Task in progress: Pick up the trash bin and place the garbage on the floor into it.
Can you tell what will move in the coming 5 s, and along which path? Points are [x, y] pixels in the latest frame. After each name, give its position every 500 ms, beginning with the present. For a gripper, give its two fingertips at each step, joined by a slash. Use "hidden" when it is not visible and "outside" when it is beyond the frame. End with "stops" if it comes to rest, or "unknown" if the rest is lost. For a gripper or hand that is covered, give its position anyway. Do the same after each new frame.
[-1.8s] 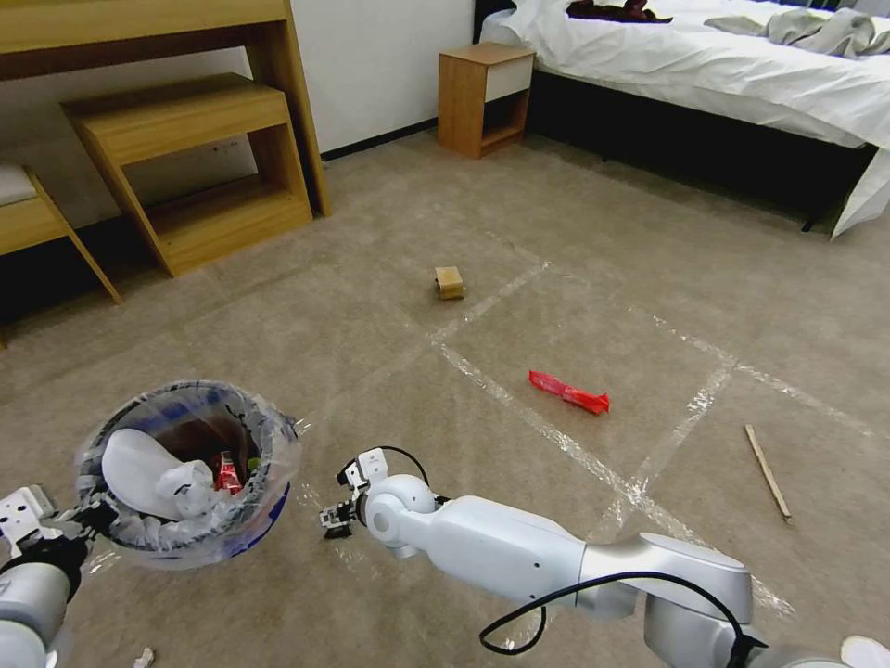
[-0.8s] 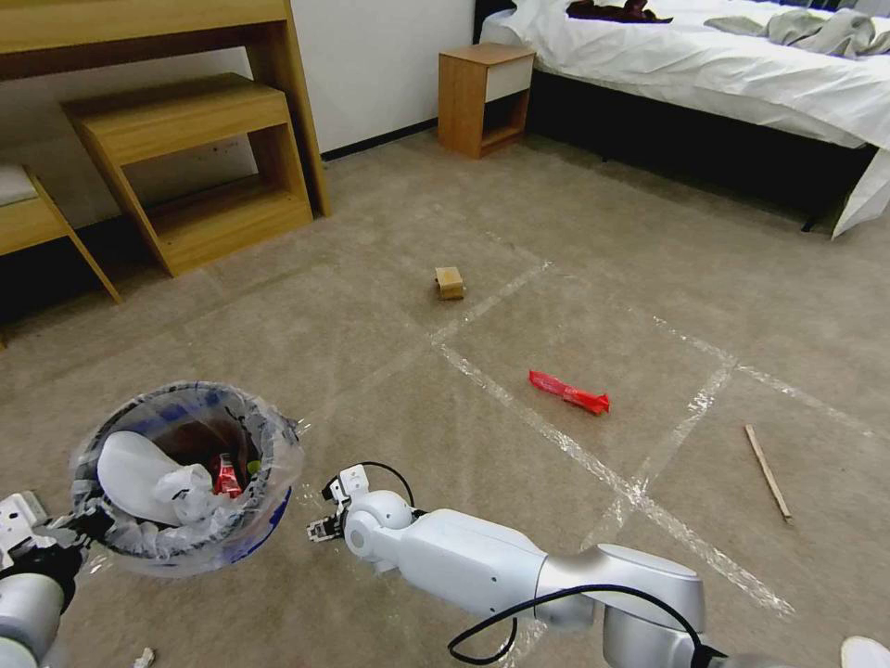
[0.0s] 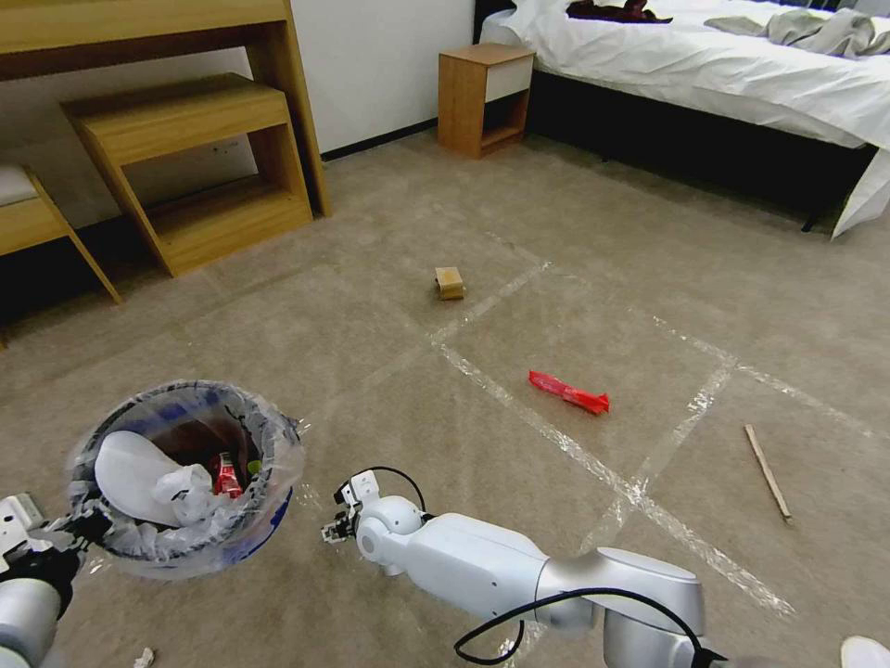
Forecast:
robot's right gripper: [370, 506]/[328, 525] [366, 512]/[326, 531] [373, 508]/[334, 529] [372, 510]/[333, 532] [370, 511]/[329, 535] [361, 509]/[321, 534] [363, 514]/[323, 540] [360, 510]/[334, 527] [352, 517]/[344, 523] [352, 518]/[346, 522] [344, 517]/[344, 517]

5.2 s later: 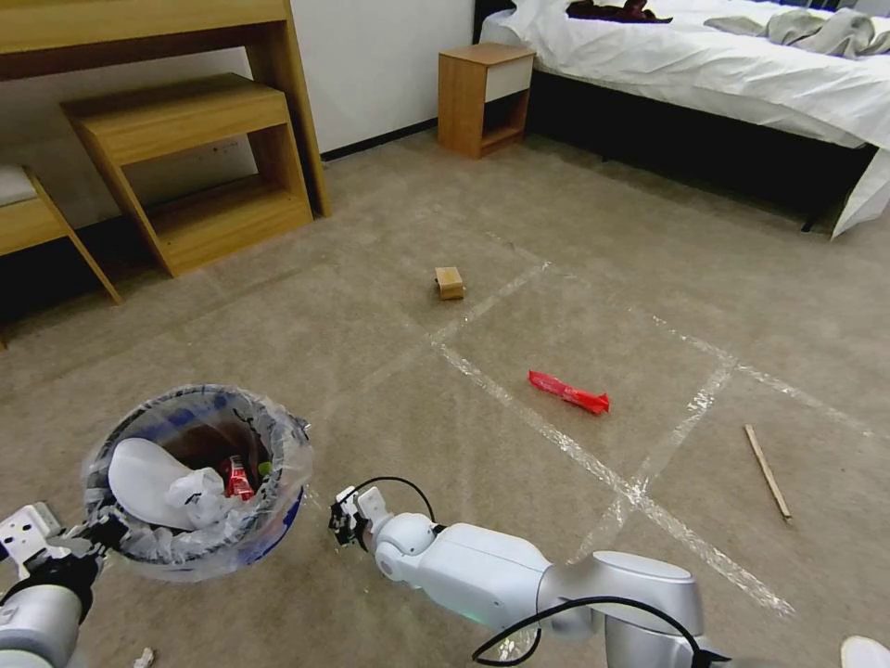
small black clip: [341, 521] [323, 481] [317, 416] [344, 392] [337, 357] [272, 346] [223, 400] [212, 423] [200, 447] [189, 478] [188, 490]
robot's right gripper: [340, 515]/[339, 516] [320, 482]/[320, 482] [319, 413]/[319, 413] [346, 393]/[346, 393] [343, 350]/[343, 350] [273, 345]/[272, 345] [224, 410]/[224, 411] [221, 436]/[221, 437] [216, 446]/[211, 454] [224, 431]/[195, 479] [235, 418]/[194, 488]

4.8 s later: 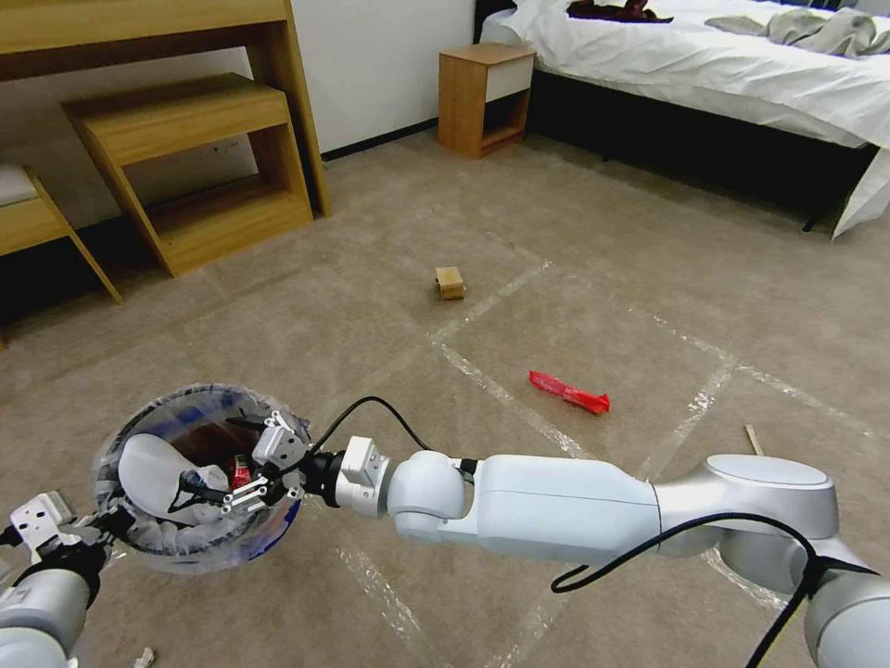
blue trash bin with plastic liner: [203, 479] [204, 479] [207, 480] [207, 480] [208, 480] [210, 478] [205, 476] [196, 475] [176, 480] stops
small black clip: [186, 488] [191, 493] [185, 476] [221, 469] [243, 465] [245, 465] hidden hidden hidden hidden hidden
robot's left gripper: [129, 491]/[129, 490] [130, 491]/[131, 491] [133, 493]/[134, 493] [132, 494]/[132, 494] [133, 492]/[134, 492] [136, 493]/[137, 492] [130, 489]/[131, 489] [118, 486]/[119, 486] [89, 490]/[90, 490] stops
robot's right gripper: [233, 421]/[193, 489] [236, 423]/[194, 493] [244, 425]/[187, 477] [243, 404]/[195, 467] [245, 393]/[220, 465] [247, 387]/[223, 458] [287, 260]/[234, 314] [511, 157]/[451, 175] [698, 183]/[628, 186] [772, 278]/[685, 284] [762, 309]/[675, 315]

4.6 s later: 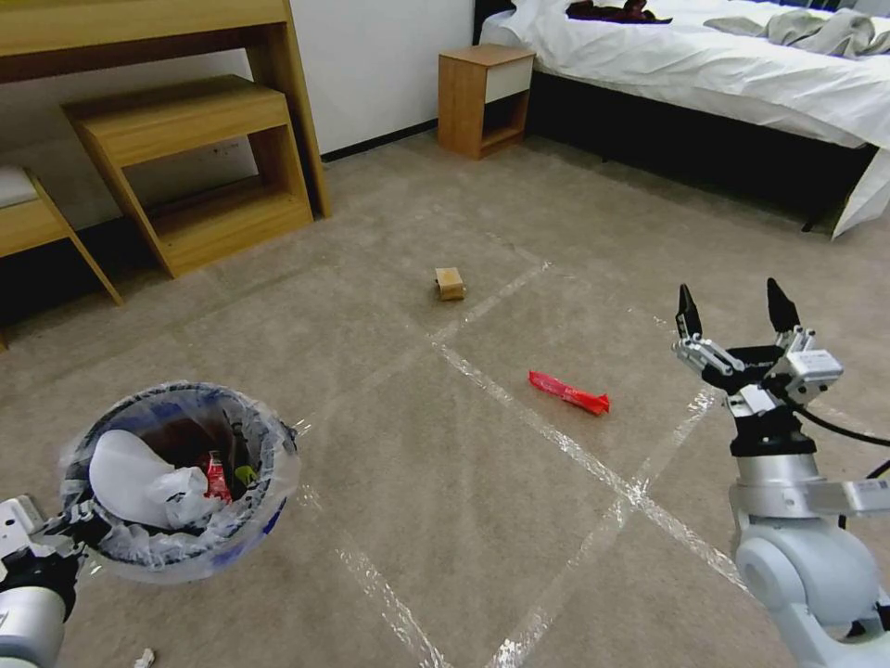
blue trash bin with plastic liner: [179, 483] [178, 483] [177, 484] [177, 485] [178, 486] [178, 487] [177, 487] [176, 489] [176, 494] stops
long red wrapper: [569, 392] [573, 406] [578, 419] [584, 439] [591, 463] [597, 485] [606, 514] [612, 532] stops
robot's left gripper: [94, 488]/[95, 488] [92, 490]/[93, 490] [91, 491]/[92, 490] [90, 491]/[91, 491] [91, 494]/[92, 494] [93, 494]/[93, 494] [92, 495]/[93, 495] [96, 496]/[96, 495] [97, 502]/[97, 501] [93, 510]/[94, 510] [93, 513]/[94, 513]
robot's right gripper: [774, 286]/[686, 291] [760, 312]/[672, 318] [745, 322]/[662, 326] [739, 324]/[657, 328] [731, 327]/[651, 331] [724, 331]/[646, 335] [714, 337]/[639, 338] [709, 424]/[651, 393] [670, 538]/[638, 483] [659, 558]/[640, 505] [647, 573]/[630, 528]

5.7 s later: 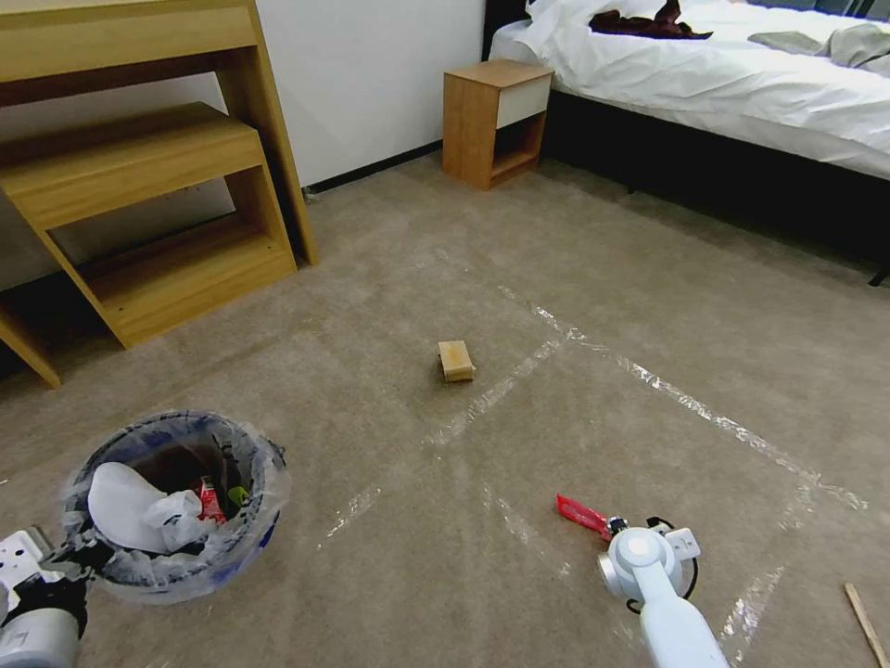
blue trash bin with plastic liner: [175, 507] [181, 505] [182, 503] [191, 499] [211, 486] [230, 476] [245, 470] [235, 470] [228, 469] stops
long red wrapper: [610, 530] [610, 527] [619, 500] [614, 410] [556, 296] [448, 266] [325, 289] [263, 356] [256, 404] [229, 420] [228, 429]
robot's left gripper: [94, 519]/[94, 519] [98, 518]/[99, 518] [98, 517]/[99, 516] [106, 513]/[107, 513] [136, 492]/[136, 491] [167, 476]/[168, 476] [171, 472]/[172, 472] [161, 475]/[162, 475] [156, 473]/[157, 473] stops
robot's right gripper: [627, 550]/[617, 524] [622, 538]/[619, 533] [624, 525]/[624, 525] [633, 442]/[632, 442] [570, 279]/[569, 279] [460, 247]/[460, 247] [340, 296]/[340, 296] [280, 353]/[280, 354] [270, 398]/[270, 398] [241, 422]/[241, 422] [215, 437]/[215, 438]

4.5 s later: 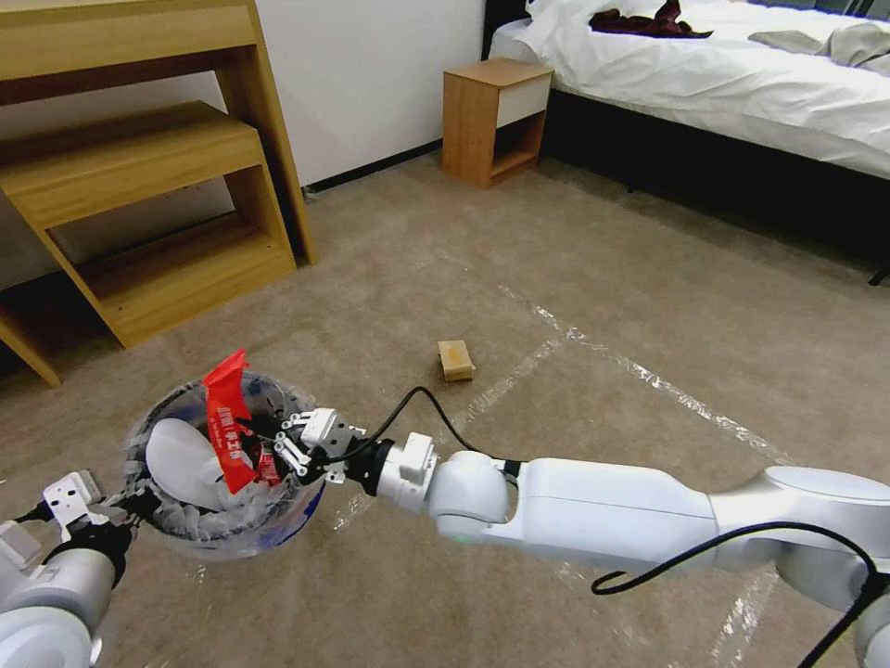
long red wrapper: [229, 420] [228, 429] [226, 438] [226, 445] [229, 443] [225, 440] [240, 443] [259, 447] [265, 452] [259, 452] [252, 452]
robot's left gripper: [155, 471]/[156, 471] [155, 470]/[155, 470] [156, 473]/[157, 473] [157, 472]/[157, 471] [156, 471]/[157, 471] [156, 470]/[157, 469] [157, 473]/[157, 472] [157, 474]/[158, 474] [154, 473]/[155, 473] [148, 473]/[148, 473] [135, 471]/[136, 471]
robot's right gripper: [241, 422]/[241, 422] [215, 437]/[215, 438] [227, 438]/[227, 439] [241, 439]/[241, 439] [245, 436]/[243, 440] [249, 414]/[230, 455] [255, 392]/[223, 457] [259, 323]/[218, 381] [283, 293]/[237, 345] [341, 244]/[291, 281] [601, 182]/[540, 187]

